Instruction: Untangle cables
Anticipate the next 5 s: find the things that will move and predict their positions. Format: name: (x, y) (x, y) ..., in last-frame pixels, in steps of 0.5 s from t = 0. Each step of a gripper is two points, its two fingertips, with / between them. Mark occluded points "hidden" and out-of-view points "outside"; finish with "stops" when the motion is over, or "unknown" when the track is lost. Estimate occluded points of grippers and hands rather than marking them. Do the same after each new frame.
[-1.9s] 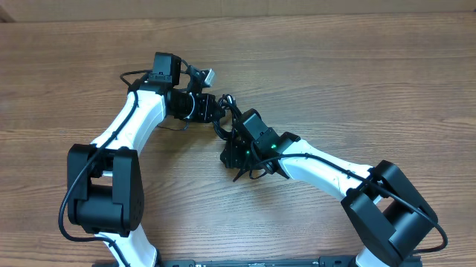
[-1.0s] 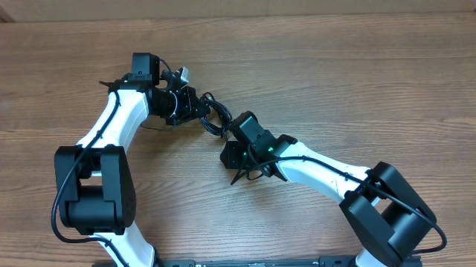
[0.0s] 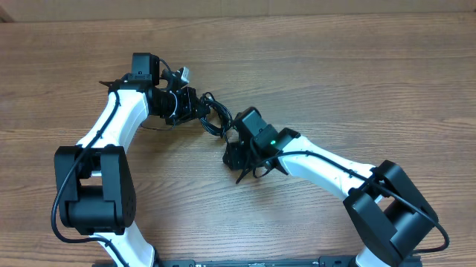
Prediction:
robot's right gripper: (229, 168)/(241, 165) (234, 165)/(238, 163) (236, 159)/(237, 158) (228, 156)/(228, 156) (215, 147)/(223, 144) (224, 160)/(236, 158) (224, 167)/(229, 165) (220, 148)/(220, 148) (225, 154)/(236, 153) (222, 162)/(234, 160) (230, 156)/(236, 155)

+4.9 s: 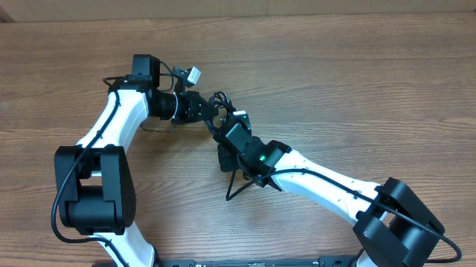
black cable bundle: (220, 118) (219, 119) (222, 118) (221, 114) (220, 111) (219, 107) (221, 106) (223, 105) (226, 104) (228, 104) (229, 105)
robot's left gripper: (217, 112)/(217, 112) (214, 112)/(214, 112) (218, 112)/(218, 112) (222, 112)/(222, 112) (220, 112)/(220, 112) (209, 99)/(209, 99) (205, 97)/(205, 97) (204, 97)/(204, 97) (212, 98)/(212, 97) (219, 97)/(219, 96) (224, 92)/(224, 92)
robot's right gripper: (227, 158)/(237, 155) (231, 155)/(234, 154) (228, 146)/(228, 146) (219, 136)/(226, 136) (252, 132)/(261, 135) (262, 126)/(274, 135) (242, 118)/(252, 125) (226, 130)/(233, 134) (226, 126)/(233, 133) (225, 127)/(234, 135) (241, 134)/(241, 134)

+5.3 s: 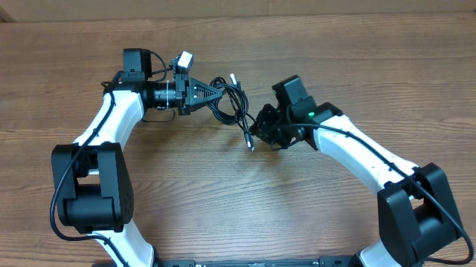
black cable bundle: (231, 105) (231, 110) (227, 115) (217, 116) (225, 118) (231, 120) stops
robot's left gripper: (220, 92)/(220, 92) (222, 97)/(222, 96) (219, 105)/(219, 105) (211, 105)/(211, 105) (220, 106)/(220, 106) (226, 108)/(226, 108) (226, 108)/(227, 108) (232, 110)/(233, 110) stops
robot's right gripper: (257, 140)/(257, 140) (268, 150)/(268, 150) (253, 167)/(253, 167) (238, 169)/(250, 174) (229, 148)/(234, 152) (234, 138)/(240, 143) (235, 139)/(241, 143) (234, 135)/(241, 141) (236, 139)/(242, 144) (234, 141)/(240, 146) (237, 142)/(238, 143)

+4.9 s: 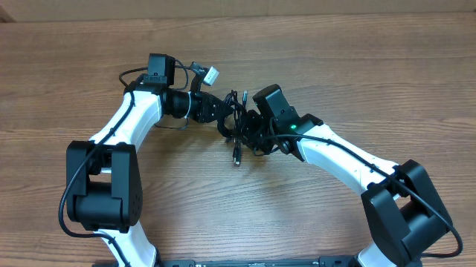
robot's right gripper: (236, 142)/(239, 144) (241, 146)/(241, 146) (251, 151)/(251, 151) (257, 149)/(263, 152) (247, 162)/(249, 162) (237, 147)/(247, 149) (239, 149)/(251, 149) (243, 147)/(247, 147) (245, 146)/(245, 146) (251, 148)/(251, 148) (258, 147)/(258, 147)

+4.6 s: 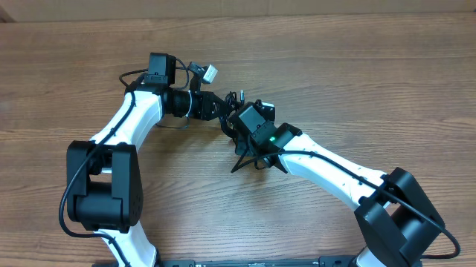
black cable bundle: (233, 118) (231, 117) (230, 115) (226, 115) (222, 118) stops
robot's left gripper: (230, 108)/(231, 108) (230, 108)/(231, 108) (223, 106)/(223, 106) (222, 105)/(222, 105) (214, 108)/(214, 107) stops
robot's right gripper: (254, 148)/(254, 148) (259, 147)/(259, 147) (266, 144)/(266, 144) (248, 151)/(267, 153) (241, 140)/(259, 140) (237, 146)/(253, 144) (238, 147)/(251, 145) (233, 143)/(245, 140) (234, 145)/(238, 144) (234, 142)/(236, 141) (238, 137)/(239, 137)

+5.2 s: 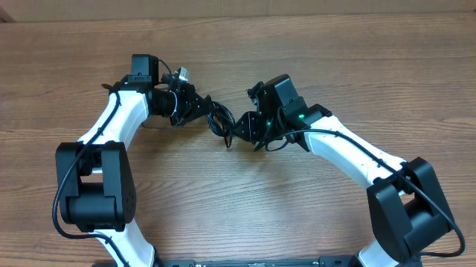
robot's right gripper: (235, 138)/(242, 138) (229, 148)/(243, 146) (230, 149)/(250, 146) (239, 147)/(243, 147) (241, 145)/(241, 145) (251, 135)/(251, 135) (223, 150)/(236, 147) (217, 135)/(221, 134) (221, 135)/(221, 135) (222, 142)/(222, 142) (225, 152)/(230, 151)

